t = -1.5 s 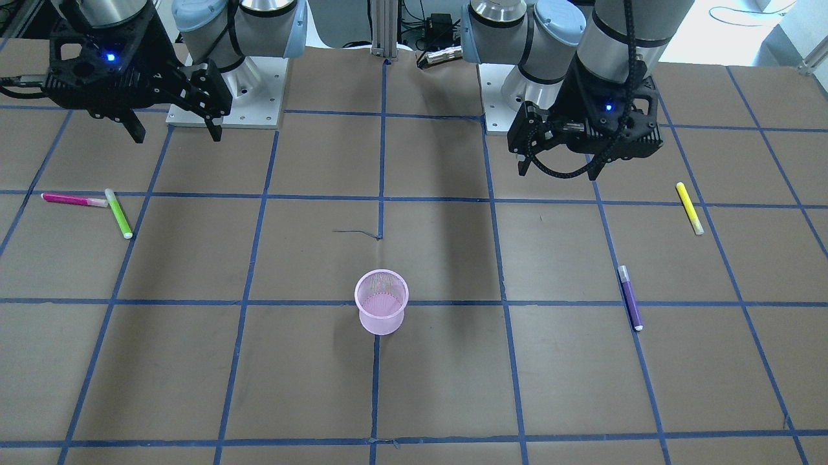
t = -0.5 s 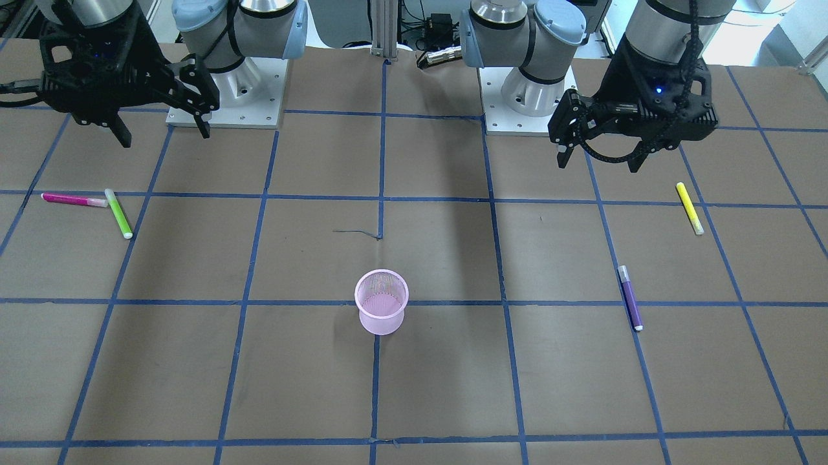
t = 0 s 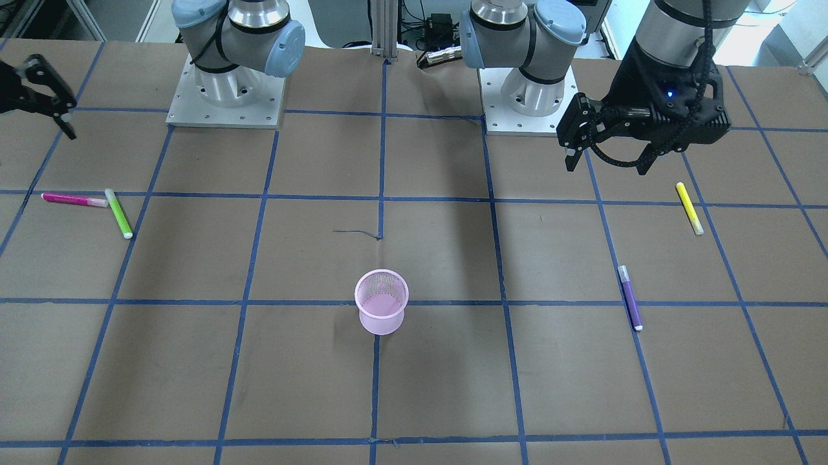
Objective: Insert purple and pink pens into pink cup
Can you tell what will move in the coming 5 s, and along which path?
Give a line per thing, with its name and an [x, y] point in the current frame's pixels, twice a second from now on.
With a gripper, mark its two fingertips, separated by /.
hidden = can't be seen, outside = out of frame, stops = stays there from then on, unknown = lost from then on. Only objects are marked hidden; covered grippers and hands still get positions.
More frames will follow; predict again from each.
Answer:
robot's left gripper: [634, 172]/[570, 169] [637, 172]/[572, 169] [636, 172]/[572, 169] [639, 173]/[575, 171] [634, 181]/[574, 180] [661, 250]/[606, 247] [668, 300]/[620, 288] [669, 309]/[622, 296] [667, 319]/[623, 310] [663, 325]/[625, 319] [655, 325]/[624, 321]
robot's right gripper: [70, 136]/outside outside [5, 169]/outside [31, 171]/[11, 199] [51, 170]/[37, 196] [54, 179]/[42, 200] [53, 184]/[41, 205] [56, 186]/[46, 207] [56, 194]/[53, 200] [50, 193]/[47, 199] outside

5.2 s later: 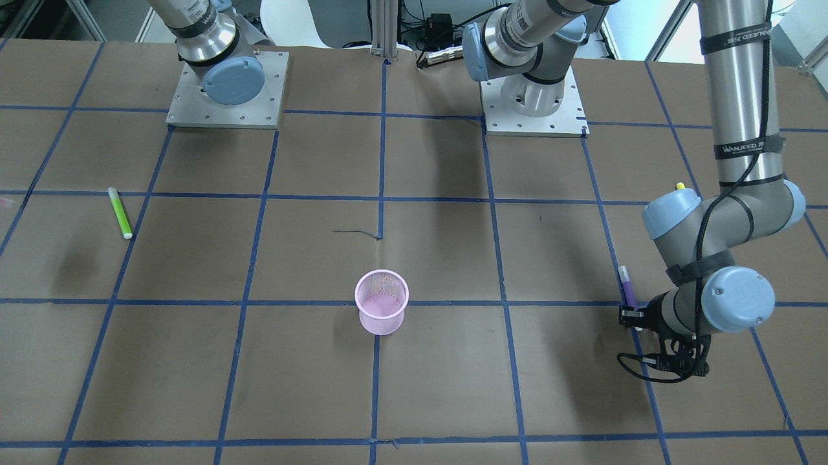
pink pen: hidden hidden [145, 196] [290, 245] [342, 267] [356, 279] [370, 290] stops
purple pen: [630, 297] [632, 296] [636, 294] [642, 288] [645, 284] [647, 281] [649, 277] [589, 287] [499, 303] [447, 305] [406, 301]
robot's left gripper: [653, 326]/[625, 322] [640, 326]/[628, 324] [643, 325]/[634, 324] [649, 322]/[640, 320] [651, 316]/[641, 315] [656, 311]/[647, 310] [659, 309]/[650, 307] [632, 314]/[622, 313] [524, 333]/[514, 334] [447, 324]/[437, 326] [417, 326]/[408, 327]
robot's right gripper: outside outside [133, 171]/[128, 180] [280, 220]/[276, 229] [321, 251]/[318, 259] [340, 259]/[338, 267] [342, 248]/[333, 283] [276, 222]/[234, 272] [219, 185]/[140, 207] [199, 191]/[118, 197] [195, 195]/[114, 201]

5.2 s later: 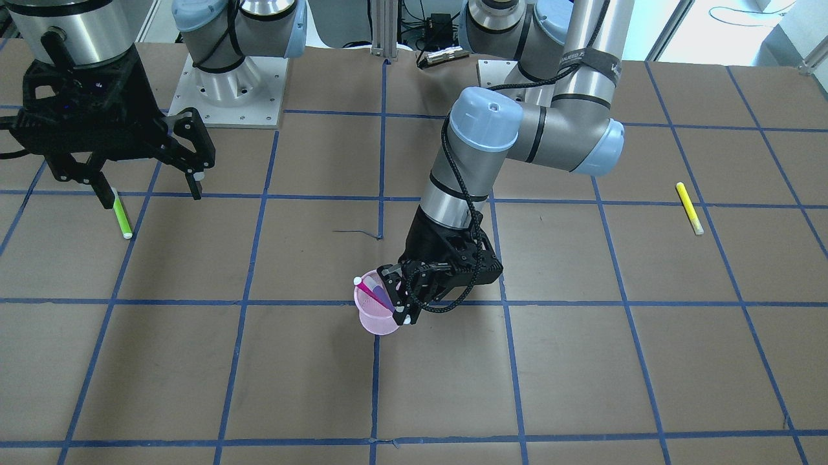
robot's left gripper: [407, 321]/[398, 322] [416, 322]/[406, 323] [423, 323]/[414, 324] [424, 323]/[415, 324] [420, 322]/[411, 324] [420, 323]/[406, 326] [437, 315]/[390, 324] [503, 293]/[449, 299] [596, 216]/[535, 212] [610, 183]/[546, 177] [612, 191]/[547, 186]
robot's right gripper: [196, 196]/[116, 204] [199, 195]/[118, 204] [202, 193]/[121, 202] [203, 194]/[122, 203] [197, 196]/[116, 203] [204, 169]/[132, 163] [208, 161]/[137, 154] stops

